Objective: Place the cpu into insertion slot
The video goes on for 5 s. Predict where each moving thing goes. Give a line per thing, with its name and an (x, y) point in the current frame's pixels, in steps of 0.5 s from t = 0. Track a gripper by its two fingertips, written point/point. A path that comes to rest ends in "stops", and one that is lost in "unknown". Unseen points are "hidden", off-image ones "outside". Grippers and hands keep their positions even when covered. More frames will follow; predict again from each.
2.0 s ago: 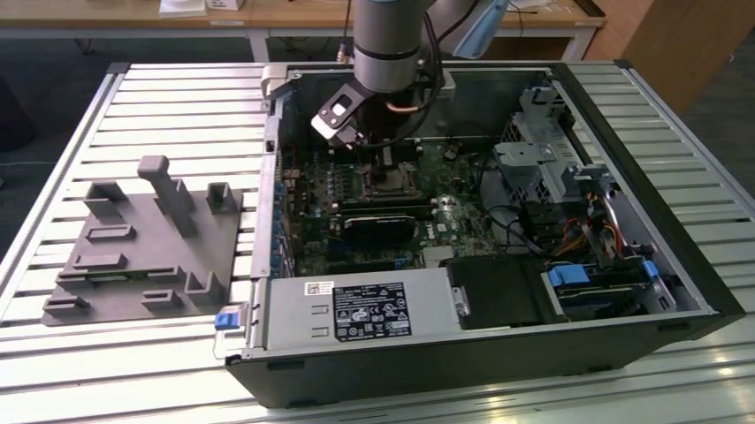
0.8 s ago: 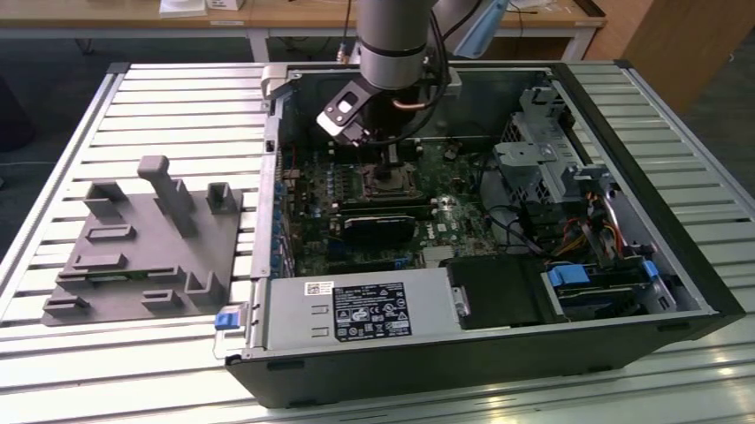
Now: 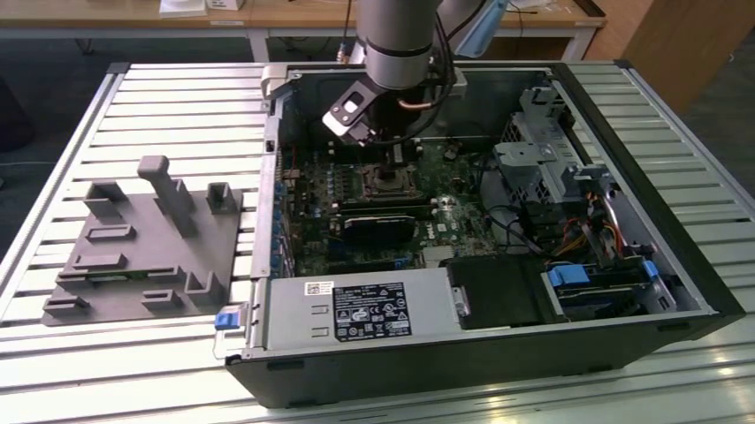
gripper: (388, 178)/(388, 177) (389, 178)/(389, 177) (389, 177)/(389, 177) (389, 175)/(389, 175) (389, 172)/(389, 172) (390, 168)/(390, 168) (390, 165)/(390, 165) (390, 162)/(390, 162) (391, 158)/(391, 157) (391, 152)/(391, 152) (391, 150)/(391, 150)

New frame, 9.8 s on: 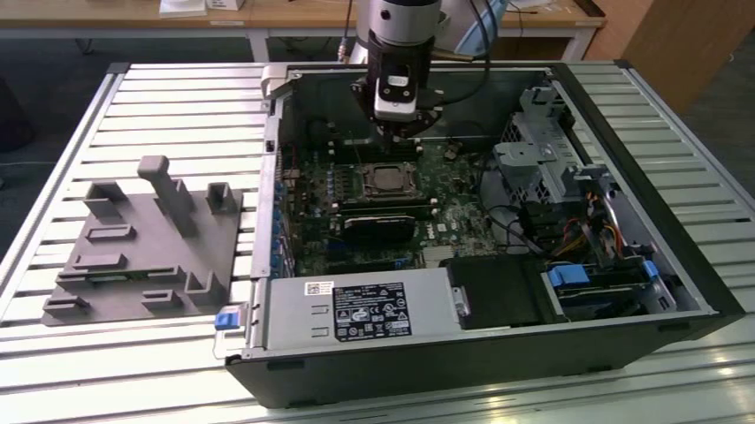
gripper: (390, 149)/(390, 149) (390, 150)/(390, 149) (390, 150)/(389, 150) (390, 150)/(389, 150) (389, 150)/(389, 150) (389, 150)/(389, 150) (389, 150)/(389, 150) (389, 150)/(389, 150) (389, 151)/(388, 151) (385, 151)/(385, 151) (375, 152)/(375, 152)

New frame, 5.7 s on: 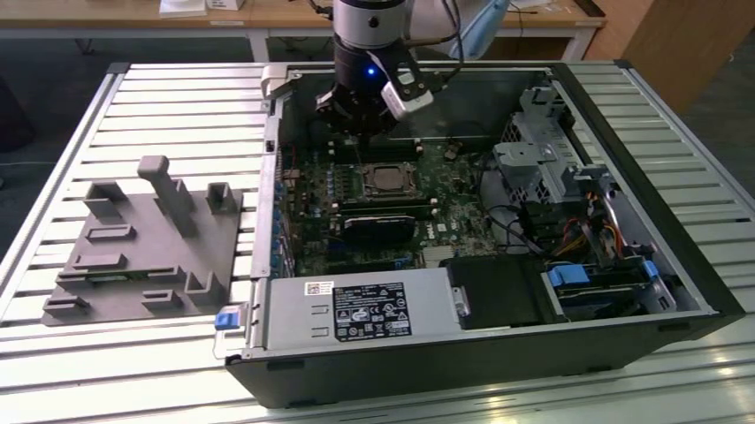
gripper: (364, 152)/(364, 152) (357, 152)/(357, 152) (352, 152)/(352, 152) (349, 151)/(348, 151) (347, 150)/(347, 150) (346, 148)/(346, 148) stops

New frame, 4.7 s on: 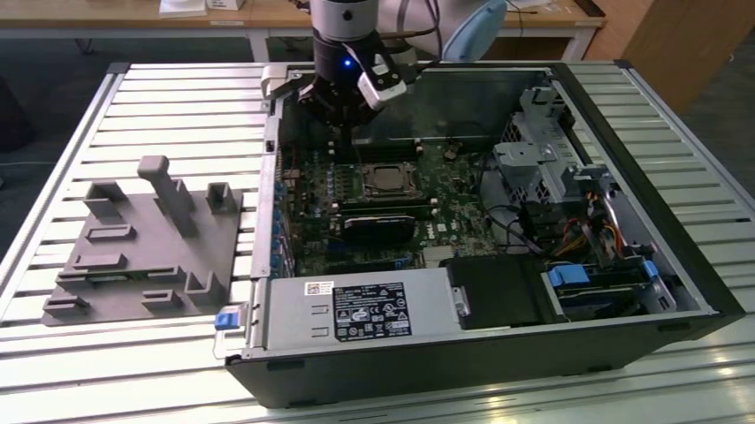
thin metal socket lever: (357, 151) (360, 151) (364, 151) (373, 152) (382, 155) stops
gripper: (347, 143)/(347, 143) (352, 143)/(352, 143) (361, 142)/(360, 142) (367, 142)/(367, 142) (367, 140)/(367, 140) (368, 140)/(368, 140) (369, 143)/(369, 143) (372, 145)/(372, 145) (373, 146)/(373, 146) (377, 147)/(377, 147) (380, 148)/(379, 148)

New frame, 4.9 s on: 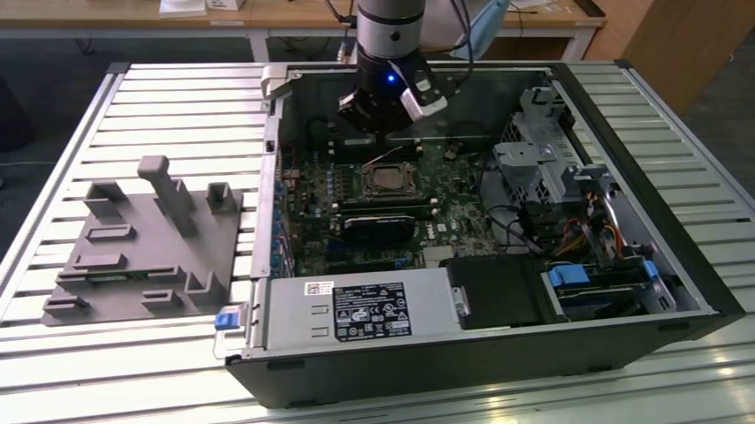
gripper: (379, 148)/(379, 148) (381, 148)/(380, 148) (382, 149)/(382, 149) (383, 151)/(383, 151) (385, 151)/(384, 151) (386, 151)/(386, 151) (390, 151)/(389, 151) (392, 152)/(391, 152) stops

